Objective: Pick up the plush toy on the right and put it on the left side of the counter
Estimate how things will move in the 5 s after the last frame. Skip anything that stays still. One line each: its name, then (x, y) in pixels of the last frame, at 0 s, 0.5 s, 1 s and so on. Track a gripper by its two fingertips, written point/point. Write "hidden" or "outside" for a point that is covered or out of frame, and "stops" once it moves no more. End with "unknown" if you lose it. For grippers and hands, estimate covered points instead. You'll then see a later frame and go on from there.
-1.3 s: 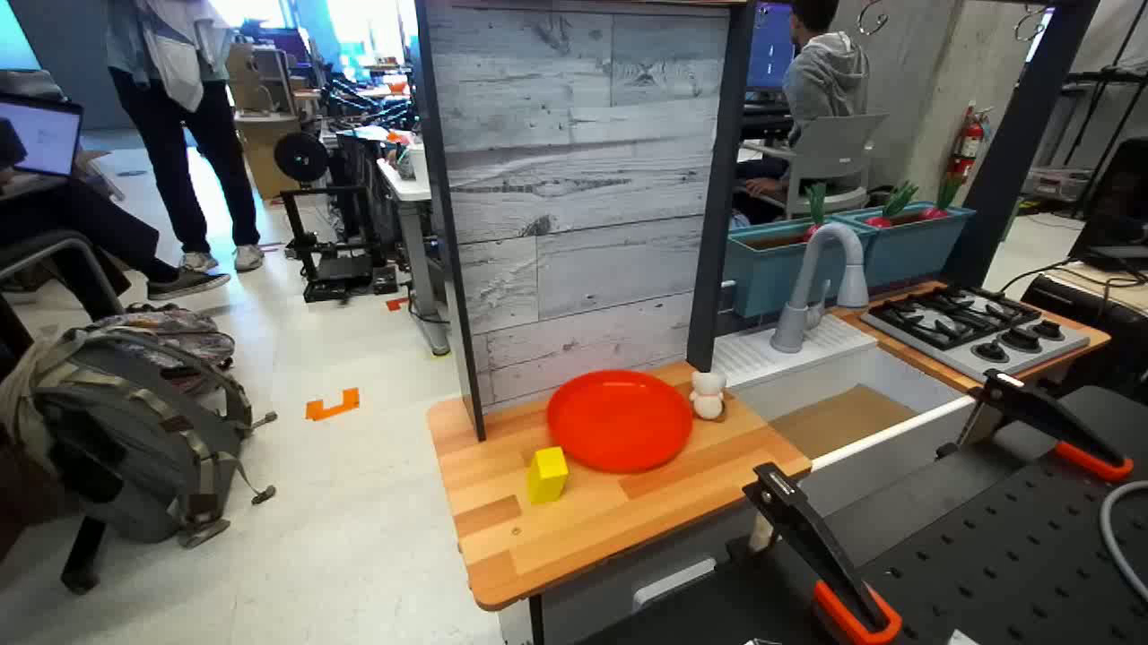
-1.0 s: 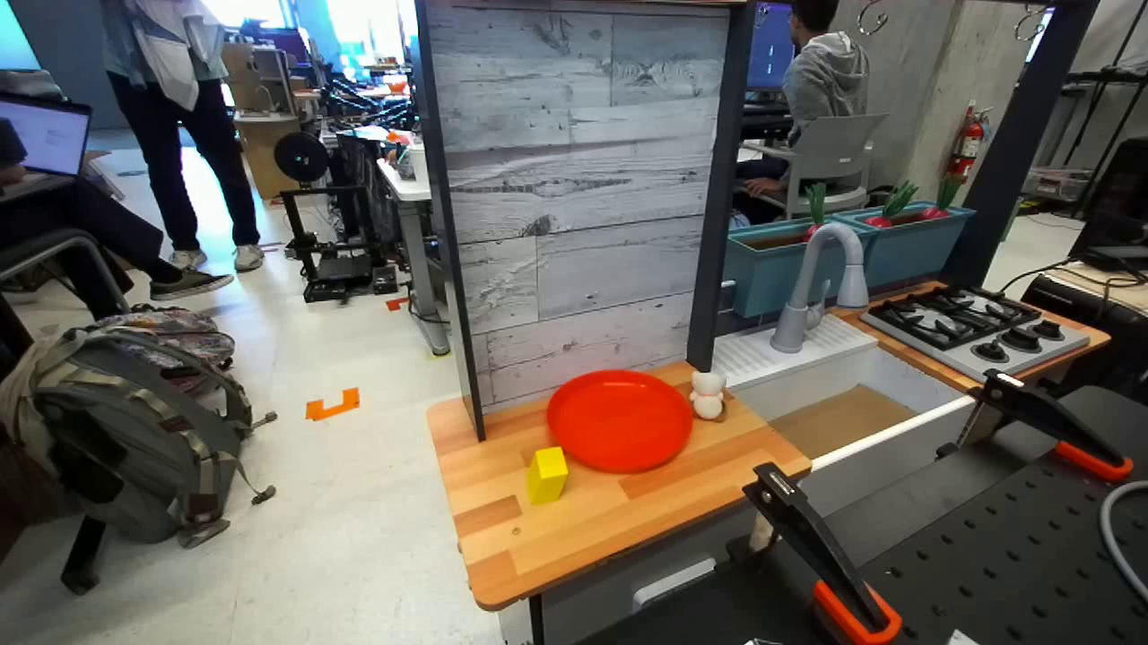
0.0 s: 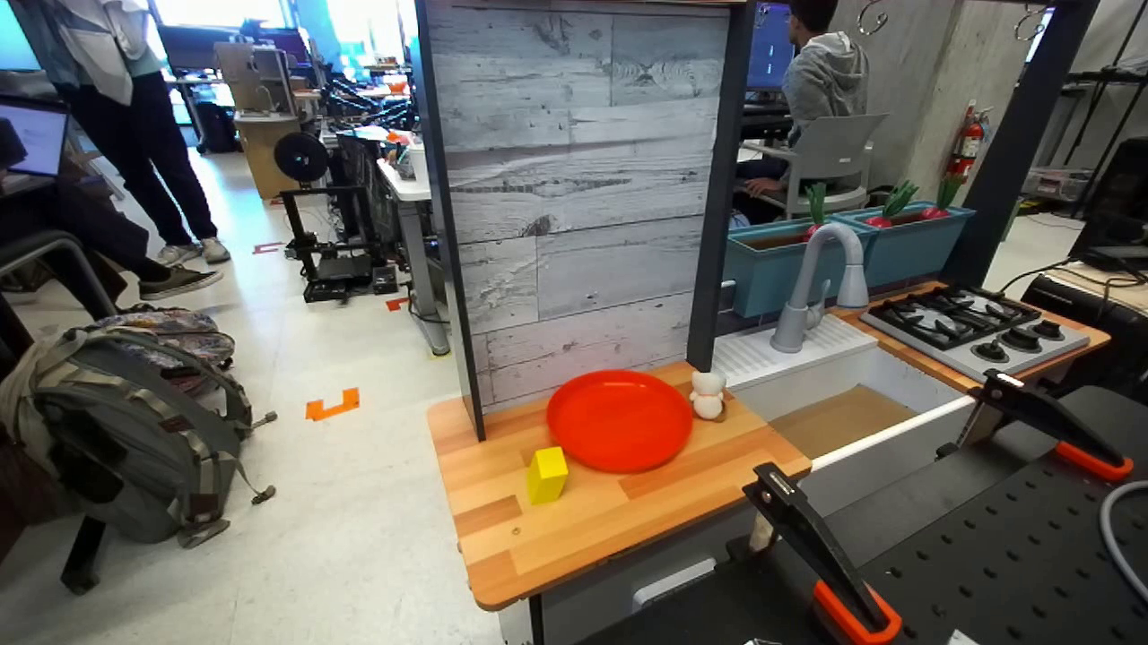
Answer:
gripper: outside outside (962, 91)/(924, 80) (947, 130)/(907, 129) (900, 180)/(853, 190) (845, 298)/(800, 319) (815, 356)/(767, 372) (777, 361)/(727, 374) (750, 365)/(700, 376) (733, 379)/(701, 385) (738, 379)/(698, 387)

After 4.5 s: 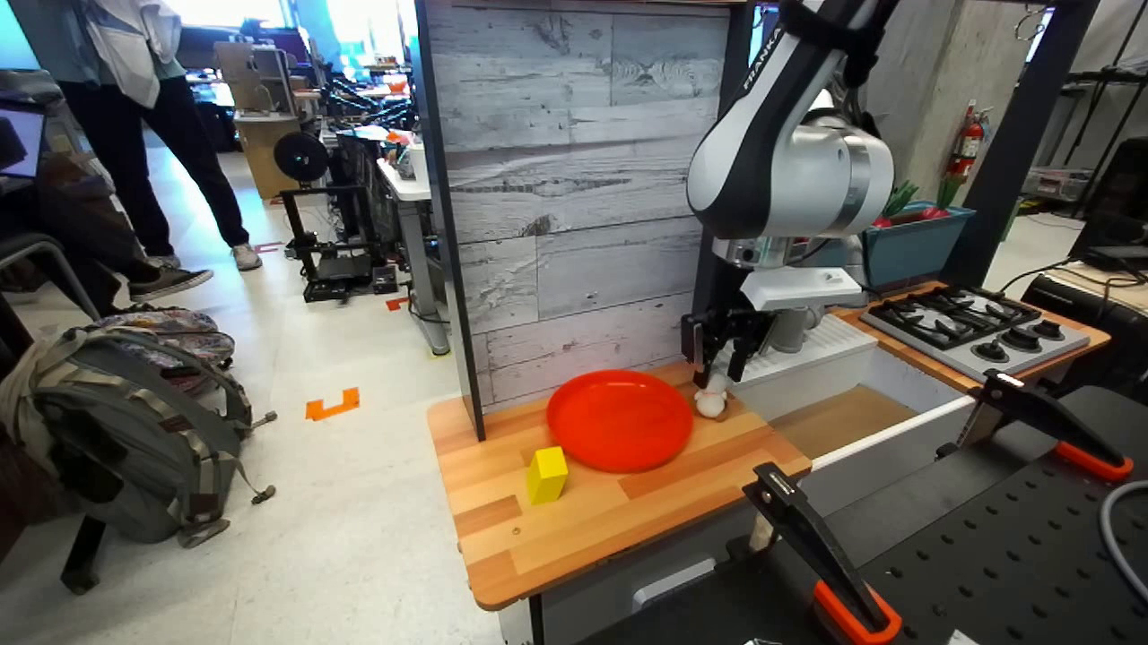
small white plush toy: (710, 394) (710, 387) (710, 383) (711, 379) (725, 369) (713, 354) (662, 360) (594, 386) (526, 412) (505, 426) (502, 436)
gripper: (734, 378)/(701, 385) (739, 379)/(698, 387) (724, 383)/(712, 385) (721, 381)/(717, 382) (735, 372)/(730, 373) (739, 352)/(734, 353) (661, 351)/(656, 354) (577, 381)/(572, 384) (529, 408)/(524, 411) (513, 427)/(508, 430) (525, 414)/(500, 432)

